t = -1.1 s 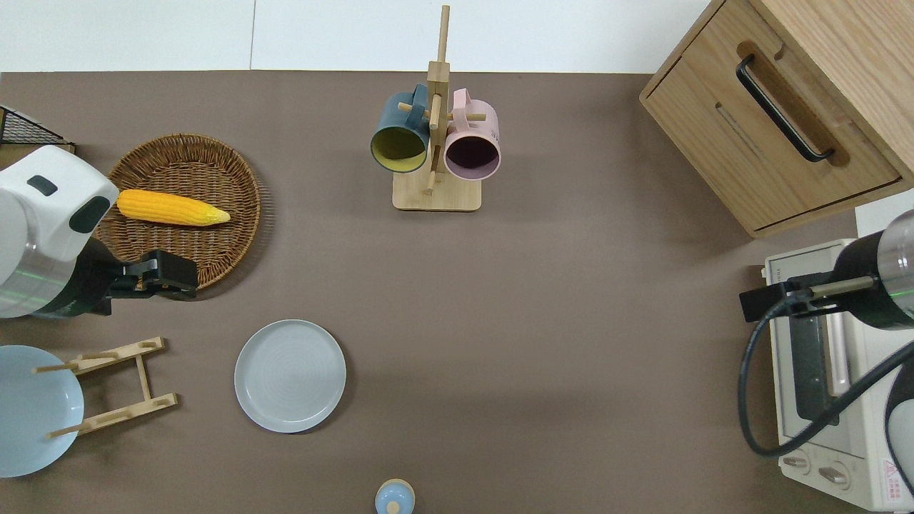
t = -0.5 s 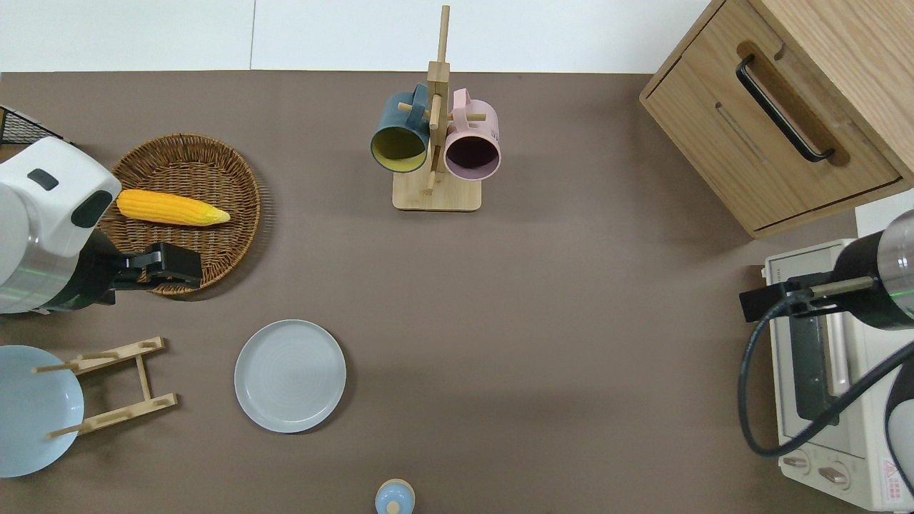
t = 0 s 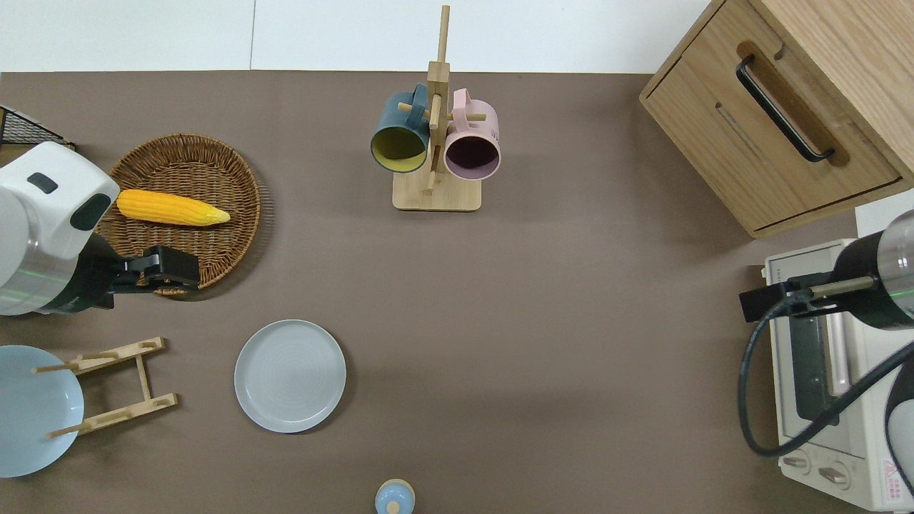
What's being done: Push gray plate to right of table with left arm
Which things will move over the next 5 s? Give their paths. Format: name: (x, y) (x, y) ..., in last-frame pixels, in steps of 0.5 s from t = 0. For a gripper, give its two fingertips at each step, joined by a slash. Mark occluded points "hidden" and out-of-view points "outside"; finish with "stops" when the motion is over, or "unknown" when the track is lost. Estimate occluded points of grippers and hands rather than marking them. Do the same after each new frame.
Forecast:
gray plate: (290, 376) (290, 376) (290, 376) (290, 376) (290, 376) (293, 375) (302, 374) (310, 373) (337, 370) (380, 363) (419, 356)
robot's left gripper: (192, 284)/(115, 301) (204, 312)/(134, 327) (199, 330)/(135, 345) (228, 354)/(172, 368) (246, 374)/(197, 385) (258, 381)/(222, 388) (247, 386)/(238, 387) (249, 384)/(247, 384) (282, 380)/(280, 381) (330, 374)/(328, 375) (367, 372)/(365, 372)

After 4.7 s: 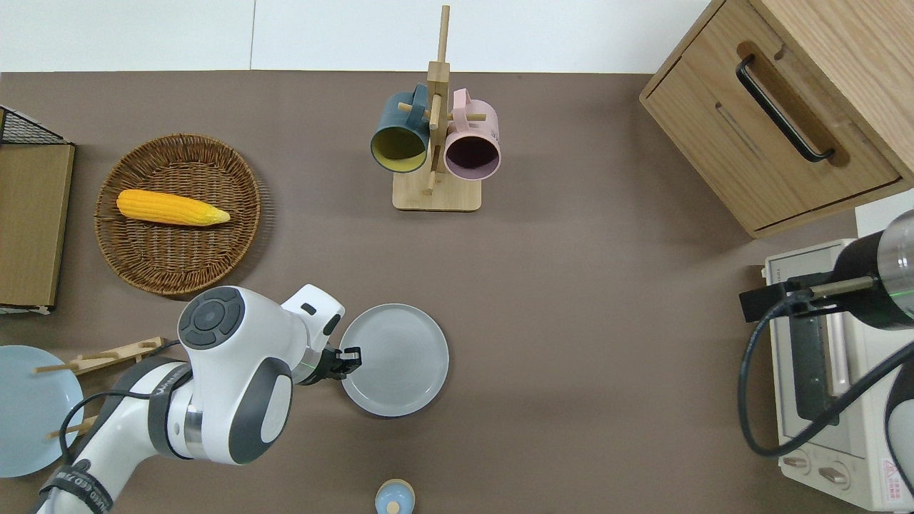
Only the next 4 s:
gray plate: (394, 360) (441, 353) (477, 351) (506, 351) (517, 353) stops
robot's left gripper: (341, 373)/(340, 374) (392, 370)/(390, 370) (428, 366)/(427, 367) (465, 369)/(464, 369) (478, 363)/(450, 371) (413, 329)/(361, 340) (299, 273)/(241, 288) (224, 257)/(156, 274) (158, 264)/(82, 279)

